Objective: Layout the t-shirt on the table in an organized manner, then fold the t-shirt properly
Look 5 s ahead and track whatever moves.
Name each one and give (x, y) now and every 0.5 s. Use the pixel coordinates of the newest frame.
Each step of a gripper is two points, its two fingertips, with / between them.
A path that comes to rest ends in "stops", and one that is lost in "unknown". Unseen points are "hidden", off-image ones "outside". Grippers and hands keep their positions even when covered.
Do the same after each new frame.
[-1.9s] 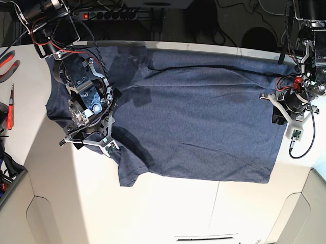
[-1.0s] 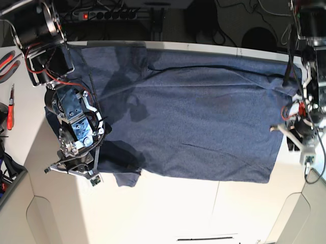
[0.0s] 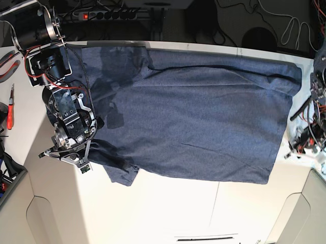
navy blue t-shirt: (169, 113) (169, 113) (169, 114) (169, 115) (169, 113) (170, 105) (172, 96) (173, 91) stops
robot's left gripper: (297, 145)/(290, 150) (280, 149)/(274, 155) (267, 165)/(266, 165) (271, 170)/(270, 171) (269, 162)/(269, 162) (281, 160)/(280, 161) (287, 153)/(287, 153) (289, 128)/(288, 128) (289, 125)/(285, 127) (295, 139)/(291, 141) (293, 139)/(290, 140)
robot's right gripper: (64, 151)/(64, 151) (64, 151)/(64, 151) (64, 151)/(64, 151) (67, 147)/(67, 147) (74, 146)/(74, 146) (52, 128)/(52, 128) (55, 109)/(54, 109) (55, 86)/(55, 86) (58, 85)/(48, 89) (53, 105)/(42, 108) (92, 131)/(78, 134)

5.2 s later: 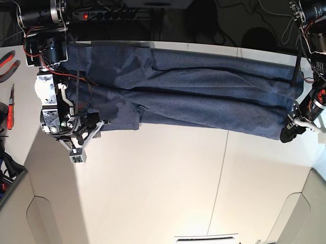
robot's right gripper: (93, 133)/(80, 135) (86, 138)/(82, 137) (87, 136)/(73, 137) (89, 134)/(75, 134) (90, 126)/(89, 126) (89, 118)/(88, 118) (108, 110)/(108, 110) (120, 78)/(120, 78) (147, 66)/(147, 66) (155, 63)/(145, 71) (102, 106)/(102, 106)

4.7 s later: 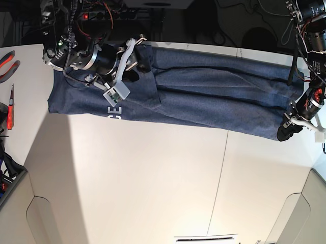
navy blue t-shirt: (174, 88) (174, 88) (174, 88) (174, 88) (174, 88) (174, 88) (174, 88) (173, 88) (174, 89) (172, 89) (161, 88)
robot's left gripper: (281, 134)/(277, 136) (281, 134)/(277, 136) (281, 134)/(277, 136) (303, 134)/(298, 139) (307, 103)/(300, 109) (303, 95)/(294, 100) (295, 96)/(287, 101) (287, 103)/(278, 108) (285, 112)/(284, 113) (280, 115)/(279, 116) (249, 117)/(249, 118)
robot's right gripper: (146, 70)/(136, 77) (88, 104)/(88, 104) (83, 86)/(83, 86) (80, 101)/(79, 101) (89, 104)/(83, 104) (97, 102)/(84, 104) (99, 102)/(86, 105) (99, 102)/(86, 105) (99, 102)/(86, 105) (95, 108)/(82, 111) (94, 112)/(81, 115)

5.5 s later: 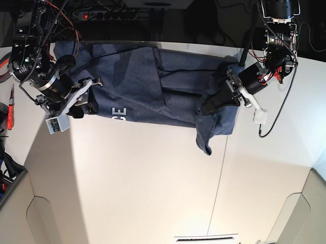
navy blue t-shirt: (150, 87) (147, 86) (144, 86) (142, 85) (142, 85) (142, 85) (141, 85) (135, 84) (128, 83) stops
robot's left gripper: (204, 106)/(204, 106) (193, 97)/(192, 97) (185, 93)/(184, 93) (184, 93)/(182, 94) (184, 99)/(181, 99) (196, 90)/(196, 90) (197, 83)/(197, 83) (158, 66)/(158, 66) (175, 77)/(174, 77) (151, 62)/(150, 62) (151, 78)/(151, 78)
robot's right gripper: (94, 113)/(81, 116) (94, 113)/(81, 116) (94, 113)/(81, 116) (94, 113)/(81, 116) (93, 113)/(81, 116) (65, 115)/(53, 117) (62, 117)/(50, 118) (62, 117)/(50, 118) (62, 117)/(50, 118) (63, 118)/(51, 118) (57, 116)/(36, 117)

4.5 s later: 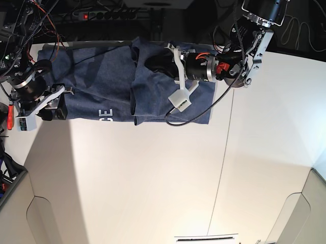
navy blue t-shirt: (128, 83) (128, 83) (128, 83) (128, 83) (128, 82) (141, 83) (162, 84) (172, 85) (174, 86) stops
robot's left gripper: (151, 62)/(150, 62) (151, 78)/(151, 78) (171, 94)/(170, 93) (171, 94)/(170, 93) (201, 104)/(201, 104) (222, 80)/(221, 80) (218, 81)/(218, 81) (218, 82)/(217, 81) (217, 82)/(217, 82) (217, 83)/(217, 82) (218, 94)/(218, 94)
robot's right gripper: (63, 118)/(51, 118) (57, 116)/(36, 117) (52, 97)/(34, 95) (59, 90)/(44, 88) (57, 86)/(56, 86) (68, 112)/(67, 112) (153, 103)/(152, 104) (204, 98)/(202, 99) (208, 105)/(207, 106) (220, 99)/(212, 105) (244, 108)/(234, 118)

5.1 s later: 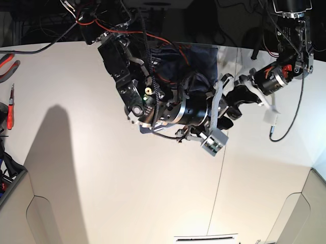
robot's left gripper: (226, 102)/(225, 102) (246, 120)/(245, 120) (182, 90)/(181, 89) (188, 88)/(182, 83) (186, 77)/(184, 76) (194, 65)/(193, 65) (217, 66)/(216, 66) (219, 84)/(219, 84) (198, 109)/(197, 109) (185, 110)/(185, 109) (190, 104)/(190, 104)
robot's right gripper: (236, 118)/(228, 126) (148, 170)/(148, 170) (133, 138)/(133, 138) (162, 134)/(162, 134) (172, 124)/(172, 124) (170, 109)/(170, 109) (170, 110)/(170, 110) (176, 141)/(176, 141) (184, 101)/(184, 101) (152, 66)/(152, 66) (149, 60)/(149, 60)

